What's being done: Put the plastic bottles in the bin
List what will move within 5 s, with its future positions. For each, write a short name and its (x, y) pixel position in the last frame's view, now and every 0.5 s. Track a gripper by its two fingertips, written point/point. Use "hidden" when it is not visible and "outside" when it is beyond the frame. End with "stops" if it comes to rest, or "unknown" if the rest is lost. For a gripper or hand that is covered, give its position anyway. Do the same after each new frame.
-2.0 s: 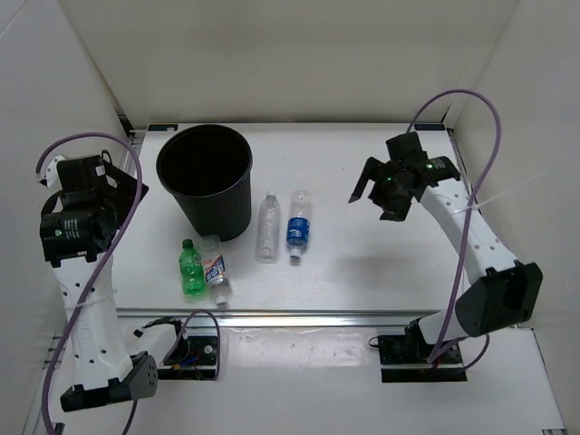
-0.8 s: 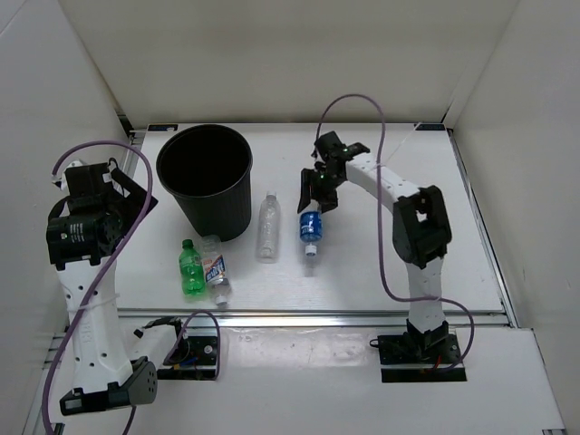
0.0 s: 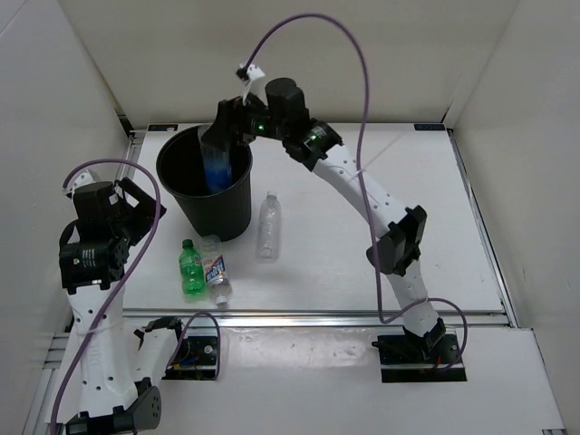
clear bottle with blue label: (216, 163) (201, 180) (216, 184) stops
clear unlabelled bottle: (269, 227) (269, 227) (269, 227) (269, 228) (263, 228) (259, 228) (258, 229) (266, 231) (276, 187) (268, 115) (227, 155)
robot's left gripper: (134, 231)/(159, 205) (136, 233)/(161, 208) (143, 247)/(168, 223) (144, 252)/(170, 229) (144, 259)/(170, 236) (146, 270)/(171, 247) (144, 274)/(171, 252) (144, 275)/(171, 254) (147, 275)/(172, 251) (148, 268)/(171, 243) (159, 260)/(181, 238)
robot's right gripper: (203, 136)/(225, 125) (273, 125)/(301, 124) (281, 209)/(304, 215) (267, 214)/(286, 220) (277, 213)/(279, 214) (267, 210)/(280, 214) (258, 211)/(274, 219) (256, 212)/(269, 222) (288, 207)/(298, 215) (251, 82)/(263, 79) (225, 136)/(249, 129)

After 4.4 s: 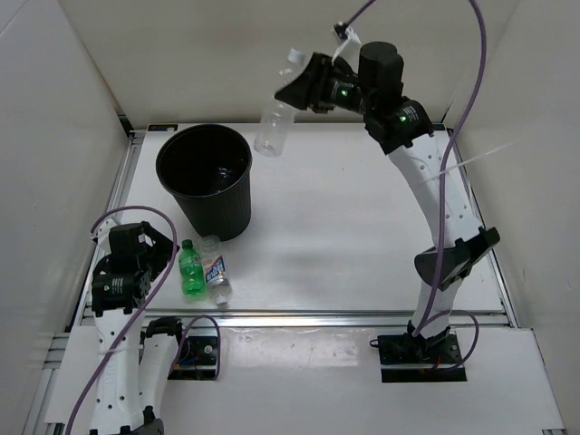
clear unlabelled bottle: (278, 105) (238, 145) (204, 179) stops
green bottle: (191, 269) (191, 269) (191, 269) (190, 269) (174, 255) (122, 153) (228, 180) stops
clear bottle with orange and blue label: (215, 269) (215, 269) (215, 269) (215, 269) (218, 269) (218, 269) (218, 269) (218, 269) (218, 269) (218, 269) (201, 235)
robot's left gripper: (148, 271)/(171, 246) (155, 258)/(178, 235) (172, 273)/(191, 250) (179, 284)/(197, 260) (170, 266)/(181, 247) (125, 160)/(136, 137) (176, 157)/(199, 135) (180, 226)/(204, 211) (197, 267)/(222, 253) (204, 273)/(228, 260) (198, 245)/(212, 235)
robot's right gripper: (276, 96)/(288, 98) (217, 139)/(240, 133) (259, 101)/(284, 93) (259, 113)/(283, 107) (265, 119)/(289, 114) (269, 118)/(292, 114) (283, 122)/(306, 120) (286, 121)/(310, 119) (286, 122)/(309, 120) (293, 121)/(315, 120) (295, 124)/(316, 125)

